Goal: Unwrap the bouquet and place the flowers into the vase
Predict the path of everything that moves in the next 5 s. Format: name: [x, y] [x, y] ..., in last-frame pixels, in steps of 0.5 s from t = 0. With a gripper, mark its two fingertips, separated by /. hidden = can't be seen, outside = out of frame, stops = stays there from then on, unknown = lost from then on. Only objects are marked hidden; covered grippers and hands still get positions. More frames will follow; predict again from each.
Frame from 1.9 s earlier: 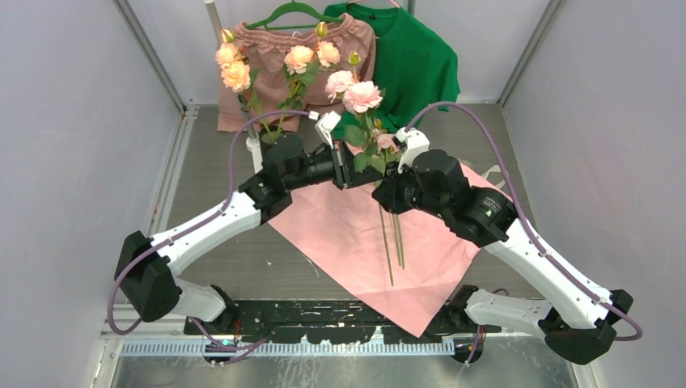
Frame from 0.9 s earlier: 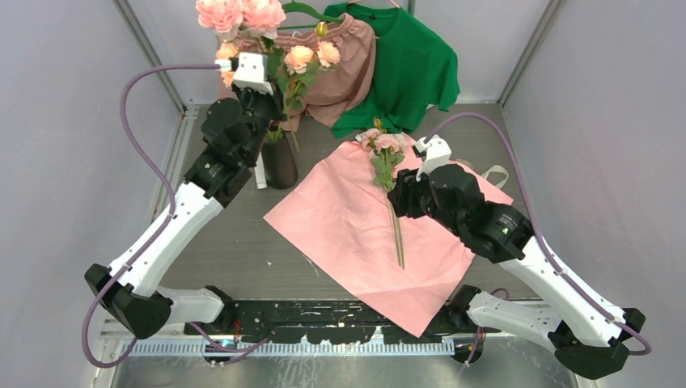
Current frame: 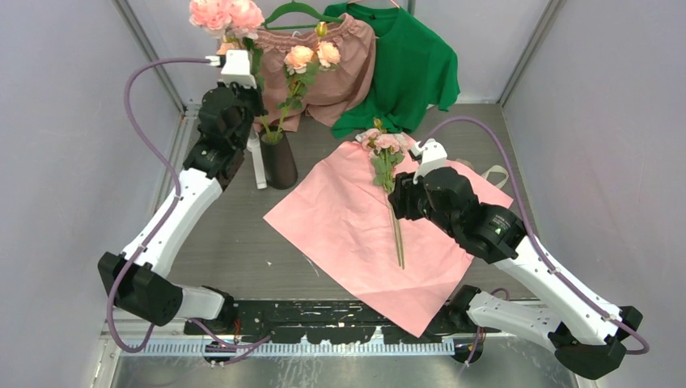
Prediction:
large pink rose stem: [240, 58] [253, 80] [255, 84] stops
pink rose stem: [387, 180] [387, 180] [387, 180] [387, 180] [387, 180] [387, 180] [386, 180] [384, 180] [365, 169] [340, 157] [337, 159]
robot's left gripper: [256, 81]/[258, 81] [266, 110]/[270, 110] [249, 116]/[277, 117] [239, 149]/[269, 149] [248, 168]/[276, 167] [256, 175]/[283, 175] [258, 178]/[285, 178] [261, 179]/[287, 179] [273, 183]/[300, 184] [306, 178]/[324, 177] [345, 174]/[357, 173]
robot's right gripper: [389, 196]/[406, 191] [389, 197]/[404, 192] [387, 198]/[402, 194] [384, 189]/[395, 189] [382, 203]/[390, 203] [386, 213]/[393, 213] [387, 215]/[389, 215] [389, 215]/[394, 216] [380, 210]/[381, 210] [355, 206]/[356, 205] [353, 212]/[354, 211]

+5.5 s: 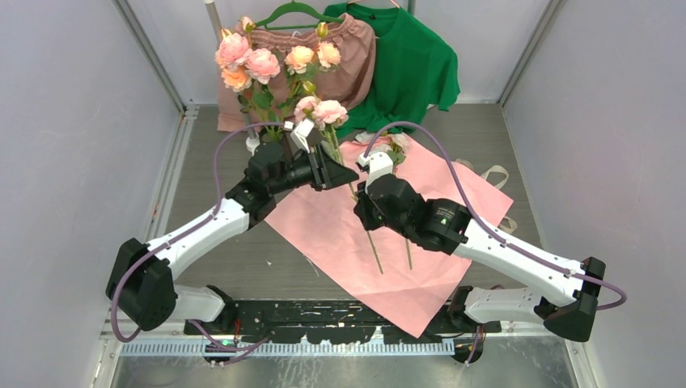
large pink rose stem: [257, 88] [257, 88] [257, 88] [257, 88] [257, 88] [257, 88] [257, 88] [257, 88] [266, 88] [278, 88] [281, 87]
pink rose stem: [339, 159] [339, 156] [342, 155] [303, 119] [264, 83] [206, 52] [191, 41] [194, 47] [216, 69] [243, 96] [241, 105]
robot's left gripper: [353, 175]/[357, 174] [344, 172]/[349, 173] [353, 172]/[354, 172] [340, 170]/[340, 171] [289, 122]/[290, 123] [219, 72]/[221, 72] [215, 61]/[216, 60] [217, 55]/[218, 55] [242, 101]/[243, 101] [267, 122]/[273, 122] [254, 136]/[282, 131]
robot's right gripper: [356, 209]/[357, 209] [357, 208]/[358, 207] [358, 208]/[358, 208] [356, 207]/[363, 204] [369, 200]/[376, 198] [371, 200]/[376, 199] stops

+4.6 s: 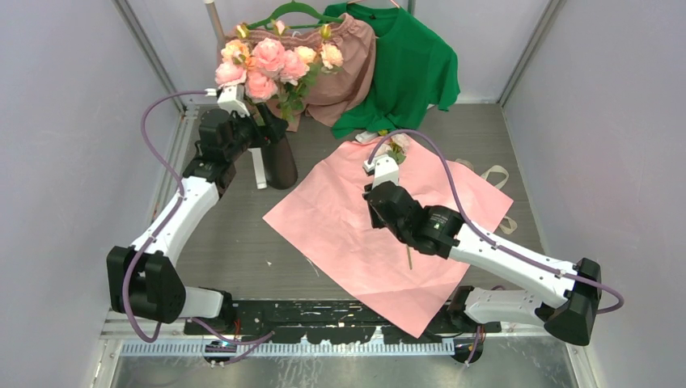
pink rose stem: [251, 103] [238, 106] stops
pale blush rose stem: [396, 180] [396, 180] [396, 180] [396, 180] [389, 176] [380, 170] [372, 164] [380, 160] [384, 157] [377, 154] [377, 153]
robot's left gripper: [261, 125]/[285, 122] [250, 137]/[279, 132] [241, 140]/[272, 136] [243, 145]/[273, 141] [260, 164]/[285, 159] [291, 183]/[316, 183] [343, 189]/[364, 191] [363, 189]/[382, 193] [372, 177]/[392, 180] [369, 160]/[390, 163] [380, 176]/[392, 176]
robot's right gripper: [370, 205]/[374, 203] [371, 204]/[375, 203] [386, 192]/[398, 192] [391, 201]/[403, 202] [394, 203]/[395, 203] [385, 189]/[386, 189] [370, 195]/[371, 195] [382, 196]/[382, 196] [394, 187]/[395, 187] [379, 191]/[380, 191] [378, 191]/[379, 191]

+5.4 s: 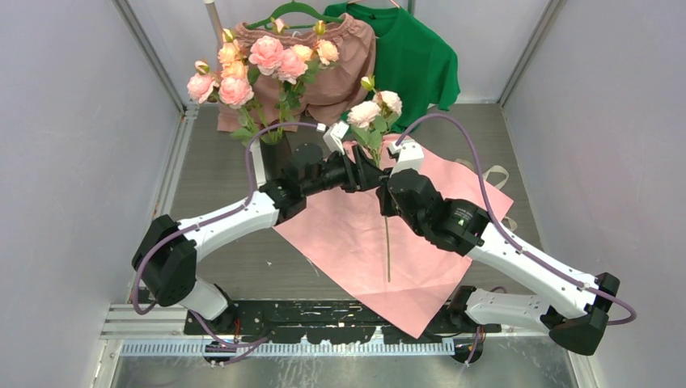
pale blush rose stem: [378, 152] [381, 151] [338, 122] [295, 93] [257, 66] [242, 50] [241, 57] [252, 86] [257, 95] [263, 98] [263, 98]
robot's left gripper: [380, 179]/[392, 178] [386, 178]/[387, 177] [364, 174]/[366, 174] [316, 121]/[318, 121] [276, 84]/[278, 85] [254, 57]/[257, 57] [254, 67]/[256, 67] [267, 115]/[268, 115] [261, 127]/[288, 126] [264, 146]/[293, 145] [285, 156]/[309, 160]
robot's right gripper: [380, 190]/[380, 190] [380, 191]/[381, 190] [368, 190]/[399, 186] [376, 193]/[408, 189] [377, 190]/[409, 187] [373, 192]/[404, 189] [373, 192]/[402, 190] [371, 193]/[400, 191] [369, 194]/[397, 192] [367, 196]/[394, 194] [365, 199]/[392, 198]

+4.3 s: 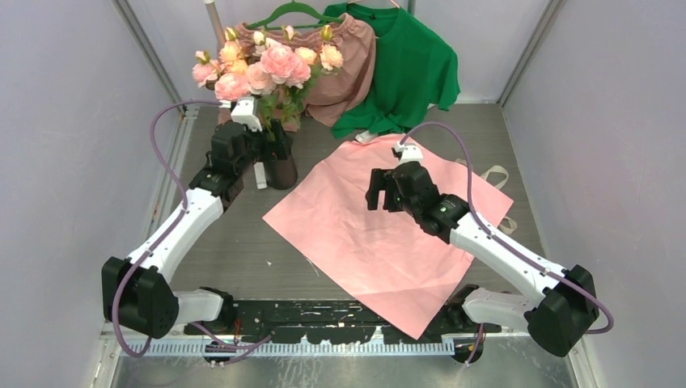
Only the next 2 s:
robot's left gripper: [262, 139]/[291, 138] [277, 153]/[303, 156] [316, 172]/[333, 185] [322, 207]/[345, 214] [330, 210]/[353, 218]
robot's right gripper: [368, 195]/[395, 193] [365, 198]/[392, 197] [365, 200]/[392, 199] [382, 196]/[414, 198] [391, 196]/[422, 200]

